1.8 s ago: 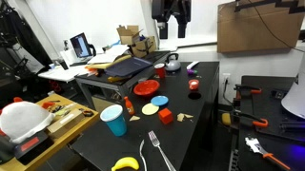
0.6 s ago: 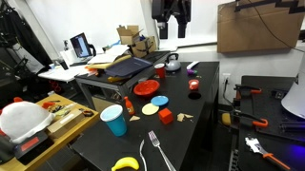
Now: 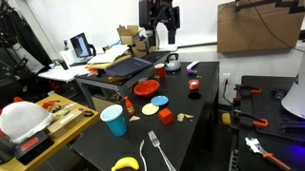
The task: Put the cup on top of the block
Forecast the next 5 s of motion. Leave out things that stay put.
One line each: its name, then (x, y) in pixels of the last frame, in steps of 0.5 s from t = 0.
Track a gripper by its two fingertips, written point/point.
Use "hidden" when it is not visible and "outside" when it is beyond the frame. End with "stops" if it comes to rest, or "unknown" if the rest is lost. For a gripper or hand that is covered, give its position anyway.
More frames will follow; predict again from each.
gripper: (170, 44)/(153, 46) (151, 62)/(131, 67) (145, 71)/(126, 79) (149, 70)/(133, 77) (158, 67)/(145, 73) (165, 71)/(152, 76) (172, 73)/(160, 77) (180, 75)/(168, 79) (190, 77)/(177, 82) (200, 78)/(186, 83) (204, 80)/(189, 84)

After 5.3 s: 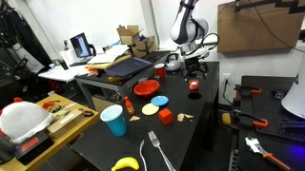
small translucent red cup: (193, 85) (193, 85) (193, 85) (193, 84) (186, 81) (171, 76) (156, 75) (147, 78) (148, 82) (151, 86) (156, 92)
gripper: (204, 80)/(189, 84) (203, 81)/(189, 84) (203, 82)/(189, 85) (198, 82)/(190, 84) (192, 80)/(184, 82) (175, 72)/(167, 74) (158, 72)/(151, 74) (149, 75)/(142, 78) (150, 78)/(144, 81) (151, 82)/(146, 86) (157, 87)/(151, 92)

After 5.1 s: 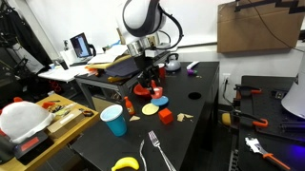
small translucent red cup: (157, 93) (164, 100) (167, 106) (165, 106) (164, 106) stops
gripper: (158, 88)/(153, 94) (167, 97)/(162, 103) (168, 102)/(164, 108) (166, 101)/(162, 107) (165, 101)/(160, 107) (164, 101)/(160, 108) (165, 98)/(157, 109) (163, 96)/(154, 107) (155, 82)/(145, 90) (152, 69)/(140, 75) (151, 60)/(138, 65)

